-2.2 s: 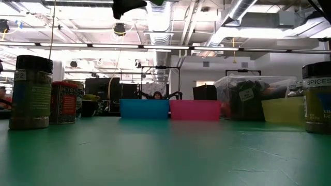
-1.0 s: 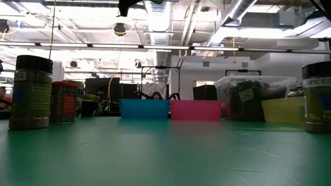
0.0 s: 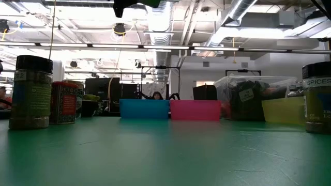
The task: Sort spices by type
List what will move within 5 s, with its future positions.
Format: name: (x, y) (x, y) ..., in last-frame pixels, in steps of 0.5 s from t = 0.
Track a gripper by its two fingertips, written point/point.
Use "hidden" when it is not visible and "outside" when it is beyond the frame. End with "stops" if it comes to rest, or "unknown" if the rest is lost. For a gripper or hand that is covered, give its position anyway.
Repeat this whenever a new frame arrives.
red spice tin: (147, 0) (144, 1) (139, 2) (137, 2) (136, 1) (138, 2) (155, 10) (176, 30) (183, 59) (183, 86) (183, 96)
robot's left gripper: outside (145, 1)/outside (138, 3)/outside outside outside (136, 4)/outside (133, 18)/outside (112, 14)/outside (106, 19)/(107, 3) (106, 20)/(107, 5) (103, 20)/(105, 5)
robot's right gripper: outside outside outside outside outside outside outside/(159, 6) (174, 28)/(184, 34) (178, 60)/(190, 62) (175, 89)/(188, 89) (175, 93)/(188, 93)

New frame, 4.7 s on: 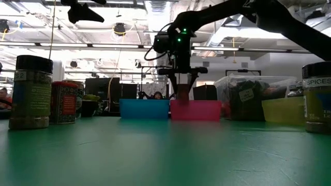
red spice tin: (183, 95) (184, 96) (184, 98) (180, 103) (180, 107) stops
red smoked paprika tin: (62, 102) (62, 102) (62, 102) (62, 102) (62, 102) (62, 102) (62, 102) (62, 102) (62, 102) (67, 98) (88, 92)
robot's left gripper: (104, 20)/(105, 5) (103, 21)/(105, 6) (103, 21)/(105, 7) (103, 21)/(105, 7) (98, 27)/(98, 12) (73, 54)/(63, 41) (67, 70)/(46, 57) (68, 74)/(37, 64) (75, 85)/(49, 78) (66, 105)/(42, 105) (93, 90)/(81, 88)
robot's right gripper: (176, 93)/(188, 93) (177, 93)/(189, 92) (178, 98)/(191, 97) (174, 99)/(188, 99) (179, 97)/(197, 94) (170, 59)/(188, 61) (166, 33)/(186, 37) outside/(195, 11) outside/(200, 0) outside/(204, 1) outside

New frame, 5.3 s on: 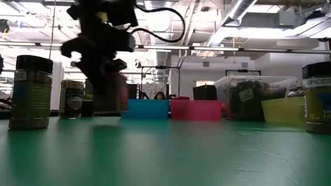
red smoked paprika tin: (111, 94) (124, 94) (136, 94) (133, 99) (128, 103) (127, 104) (127, 104) (127, 104) (127, 104) (127, 104) (132, 97)
robot's left gripper: (114, 95)/(104, 94) (132, 97)/(125, 96) (136, 96)/(130, 95) (137, 96)/(131, 95) (132, 94)/(124, 92) (134, 40)/(131, 33) (119, 25)/(118, 14) (112, 25)/(110, 15) (100, 25)/(99, 15) (96, 25)/(95, 15) (94, 26)/(93, 17)
robot's right gripper: outside outside outside outside/(238, 3) outside/(234, 8) outside/(225, 9) (166, 37)/(177, 53) (129, 64)/(141, 73) (121, 79)/(133, 87) (116, 93)/(128, 98) (125, 96)/(134, 100)

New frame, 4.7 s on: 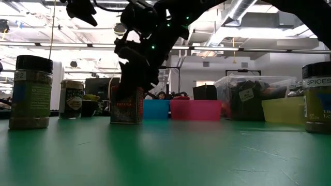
red smoked paprika tin: (127, 104) (135, 91) (159, 86) (183, 80) (194, 85) (196, 94) (196, 103) (196, 107) stops
robot's left gripper: (96, 25)/(95, 15) (95, 27)/(93, 19) (95, 25)/(92, 19) (91, 21)/(88, 15) (91, 21)/(86, 13) (91, 21)/(86, 14) (91, 21)/(86, 14) (86, 25)/(81, 17) (70, 42)/(60, 31) (80, 28)/(74, 13) (81, 33)/(79, 21)
robot's right gripper: (117, 97)/(128, 101) (131, 85)/(140, 89) (161, 63)/(173, 65) (185, 71)/(196, 70) (188, 87)/(200, 86) (187, 93)/(199, 93) (190, 100)/(203, 100) (182, 93)/(199, 93) (167, 53)/(181, 54) (183, 28)/(196, 34) (240, 26)/(250, 38)

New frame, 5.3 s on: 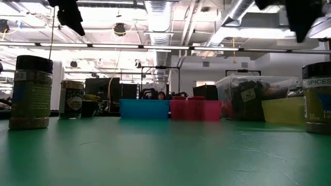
clear spice jar with pale lid: hidden hidden hidden hidden hidden hidden (235, 25) (217, 37) (187, 58) (157, 78) (156, 87)
robot's left gripper: (83, 34)/(81, 23) (82, 35)/(79, 23) (83, 35)/(80, 24) (83, 35)/(80, 24) (84, 36)/(80, 25) (83, 36)/(81, 25) (86, 35)/(84, 23) (92, 33)/(91, 22) (89, 21)/(91, 11) (85, 22)/(86, 11) (85, 22)/(86, 12)
robot's right gripper: (292, 34)/(301, 44) outside outside outside outside outside outside/(308, 10) (179, 36)/(189, 48) (149, 62)/(159, 68) (143, 80)/(154, 85) (151, 86)/(161, 89)

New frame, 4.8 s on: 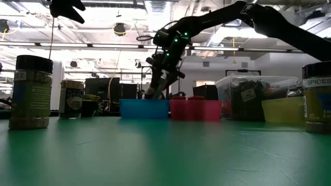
clear spice jar with pale lid: (156, 87) (159, 90) (162, 94) (161, 97) (157, 100) stops
spice jar with dark label and gold lid: (71, 100) (71, 100) (71, 100) (71, 100) (71, 100) (71, 100) (71, 100) (71, 100) (73, 100) (83, 93) (100, 78)
robot's left gripper: (84, 22)/(85, 12) (85, 23)/(86, 13) (85, 23)/(86, 12) (85, 23)/(85, 12) (82, 24)/(83, 13) (75, 52)/(76, 48) (77, 68)/(82, 63) (71, 80)/(78, 78) (68, 95)/(76, 93) (79, 94)/(85, 91) (108, 68)/(114, 60)
robot's right gripper: (151, 86)/(162, 90) (155, 88)/(164, 91) (159, 92)/(169, 94) (159, 91)/(168, 94) (159, 90)/(171, 94) (165, 45)/(177, 52) (168, 18)/(180, 28) (166, 11)/(179, 23) (166, 10)/(180, 21) (165, 8)/(180, 20) (183, 12)/(196, 22)

